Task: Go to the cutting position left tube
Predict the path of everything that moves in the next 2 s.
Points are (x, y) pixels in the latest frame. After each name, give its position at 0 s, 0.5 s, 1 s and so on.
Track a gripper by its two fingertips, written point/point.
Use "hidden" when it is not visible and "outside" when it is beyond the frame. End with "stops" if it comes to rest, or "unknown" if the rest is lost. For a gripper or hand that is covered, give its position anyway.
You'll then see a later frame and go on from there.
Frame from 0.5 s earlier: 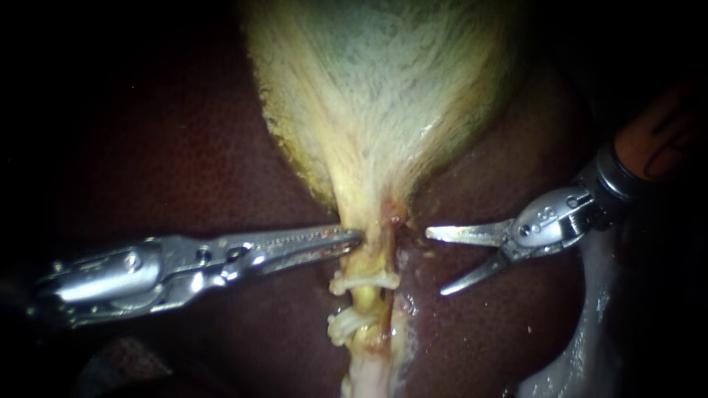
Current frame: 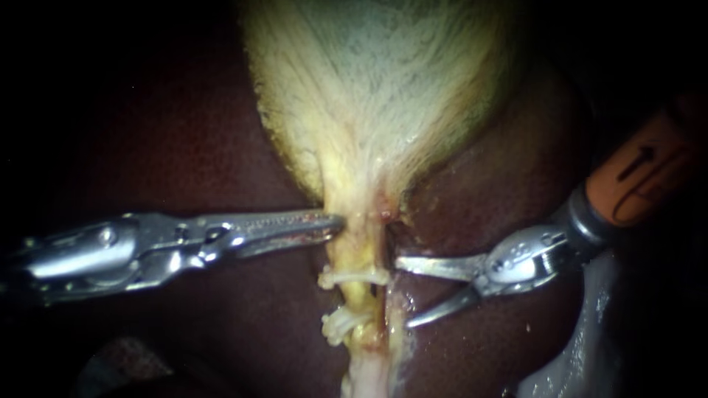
yellow duct with white clips: (358, 282) (354, 283) (350, 284) (342, 286) (335, 287)
left gripper: (345, 221)/(338, 232) (337, 226)/(331, 235) (330, 230)/(323, 239) stops
right gripper: (395, 262)/(406, 325) (382, 271)/(390, 331) (368, 281)/(374, 336) (340, 293)/(331, 347) (316, 303)/(297, 356)

